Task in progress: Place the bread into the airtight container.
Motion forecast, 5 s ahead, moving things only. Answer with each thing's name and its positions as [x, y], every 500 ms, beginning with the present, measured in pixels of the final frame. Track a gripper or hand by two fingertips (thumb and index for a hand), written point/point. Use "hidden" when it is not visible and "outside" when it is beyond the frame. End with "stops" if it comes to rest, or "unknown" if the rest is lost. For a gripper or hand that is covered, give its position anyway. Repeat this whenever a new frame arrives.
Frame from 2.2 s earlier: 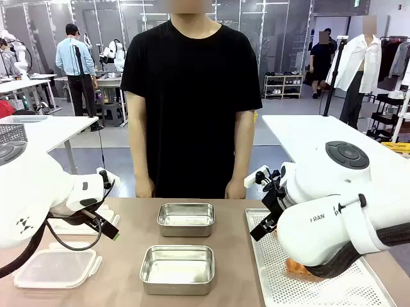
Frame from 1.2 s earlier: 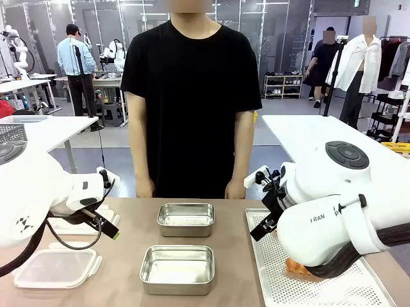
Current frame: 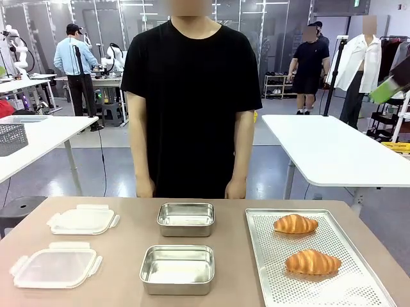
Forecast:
robot's left gripper: [3, 81]/outside outside outside stops
robot's right gripper: [402, 88]/[377, 97] outside/[405, 90] outside/[406, 92] outside/[409, 104] [372, 136]/[382, 164] [331, 198]/[340, 225] [318, 218]/[326, 244] [317, 216]/[326, 243] [317, 221]/[325, 248] [316, 233]/[325, 259] [314, 242]/[324, 268]

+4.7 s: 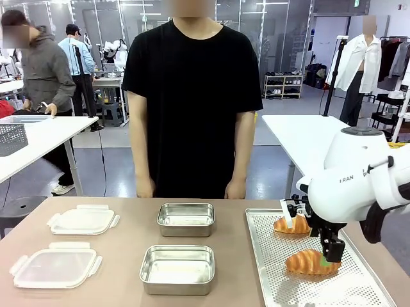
golden croissant: [313, 262] [313, 262] [313, 262] [313, 262] [314, 253] [289, 242] [232, 244] [193, 249] [178, 258] [176, 262] [176, 267]
robot's right gripper: [315, 237]/[324, 263] [312, 244]/[321, 269] [306, 252]/[316, 276] [308, 259]/[314, 274] [309, 252]/[314, 266] [288, 239]/[292, 254] [230, 243]/[231, 259] [189, 248]/[187, 262] [178, 258]/[174, 273] [178, 256]/[173, 276] [179, 251]/[172, 274]

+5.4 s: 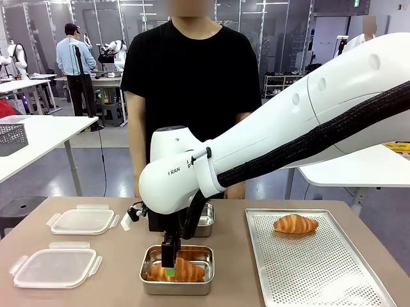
clear plastic lid: [56, 267] [56, 267] [56, 267] [56, 267] [56, 267] [56, 267] [77, 249] [107, 228] [125, 237] [142, 247] [160, 256]
hand on the left: [152, 197]/[148, 204] [152, 197]/[148, 204] [152, 197]/[149, 204] [153, 197]/[149, 204] [126, 185]/[126, 195] [58, 218]/[53, 229] [38, 232]/[37, 245] [62, 214]/[72, 234] [90, 221]/[100, 245] [117, 228]/[128, 257] [145, 234]/[156, 269]
hand on the right: [225, 198]/[230, 205] [226, 198]/[230, 205] [226, 198]/[231, 205] [227, 198]/[231, 205] [190, 177]/[187, 186] [116, 209]/[114, 223] [110, 231]/[108, 249] [147, 221]/[140, 242] [157, 226]/[147, 250] [168, 231]/[154, 259] [178, 237]/[160, 268]
robot's right gripper: [178, 252]/[172, 275] [178, 252]/[172, 275] [178, 250]/[171, 273] [207, 201]/[195, 220] [291, 155]/[273, 165] [346, 163]/[317, 168] [288, 192]/[271, 202] [274, 189]/[258, 199] [335, 195]/[315, 197] stops

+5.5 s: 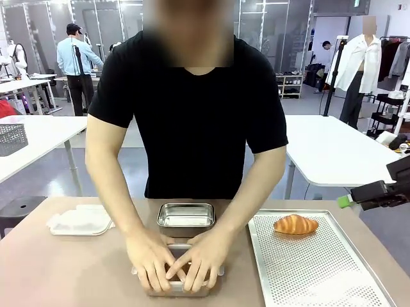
hand on the left: [173, 241]/[184, 280] [158, 274]/[157, 294] [142, 221]/[145, 230] [139, 191]/[139, 195] [158, 194]/[153, 198] [167, 193]/[164, 197] [165, 193]/[161, 198] [152, 193]/[149, 197] [148, 193]/[144, 197] [151, 195]/[147, 199] [153, 195]/[148, 199]
hand on the right: [188, 242]/[167, 277] [201, 281]/[192, 287] [242, 212]/[239, 219] [253, 174]/[254, 179] [228, 187]/[231, 191] [232, 195]/[236, 200] [246, 194]/[249, 199] [222, 197]/[227, 201] stops
robot's right gripper: [361, 206]/[340, 203] outside/[395, 204] outside outside outside outside outside [391, 174]/[380, 180] [320, 169]/[323, 189] [304, 193]/[311, 213] [303, 195]/[310, 215]

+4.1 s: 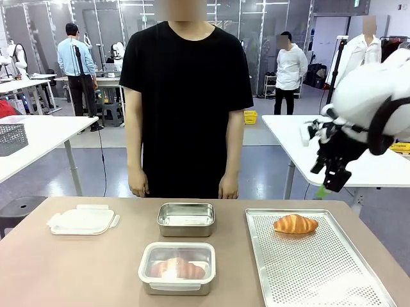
golden croissant: [295, 224] [295, 224] [295, 224] [295, 224] [295, 224] [295, 224] [296, 224] [296, 224] [288, 217] [274, 203] [244, 204]
hand on the left: [148, 193]/[143, 198] [152, 196]/[147, 199] [153, 195]/[148, 199] [154, 195]/[150, 199] [155, 195]/[151, 199] [155, 194]/[152, 199] [155, 193]/[151, 198] [154, 193]/[150, 197] stops
robot's right gripper: [314, 174]/[319, 195] [303, 195]/[310, 215] [303, 195]/[310, 215] [296, 201]/[303, 221] [294, 203]/[301, 222] [292, 210]/[298, 227] [291, 219]/[298, 235] [293, 224]/[297, 234] [293, 214]/[297, 224] [272, 202]/[275, 213] [227, 201]/[227, 212]

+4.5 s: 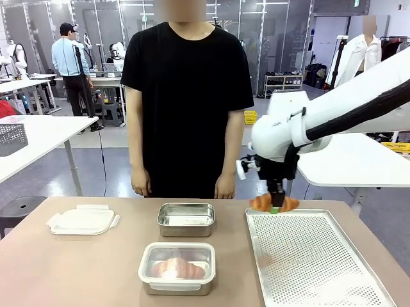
golden croissant: [274, 203] [244, 204] [214, 205] [190, 206] [189, 212] [188, 217] stops
hand on the left: [150, 193]/[147, 196] [151, 193]/[148, 197] [152, 193]/[149, 198] [153, 194]/[149, 198] [153, 194]/[149, 198] [153, 194]/[149, 198] [153, 194]/[149, 198] [153, 194]/[149, 198] [153, 194]/[149, 198] [152, 195]/[148, 199] [116, 193]/[112, 198]
hand on the right: [215, 197]/[220, 201] [217, 197]/[221, 201] [218, 197]/[222, 201] [219, 197]/[224, 201] [219, 197]/[224, 201] [219, 197]/[224, 201] [219, 197]/[224, 201] [219, 197]/[224, 201] [219, 197]/[224, 201] [218, 198]/[223, 201] [176, 193]/[176, 201]
robot's right gripper: [272, 202]/[275, 213] [227, 201]/[227, 212] [200, 204]/[198, 214] [191, 205]/[188, 215] [189, 204]/[185, 219] [190, 204]/[185, 219] [190, 204]/[186, 219] [190, 204]/[186, 219] [190, 203]/[186, 218] [214, 168]/[207, 181] [277, 142]/[263, 151]

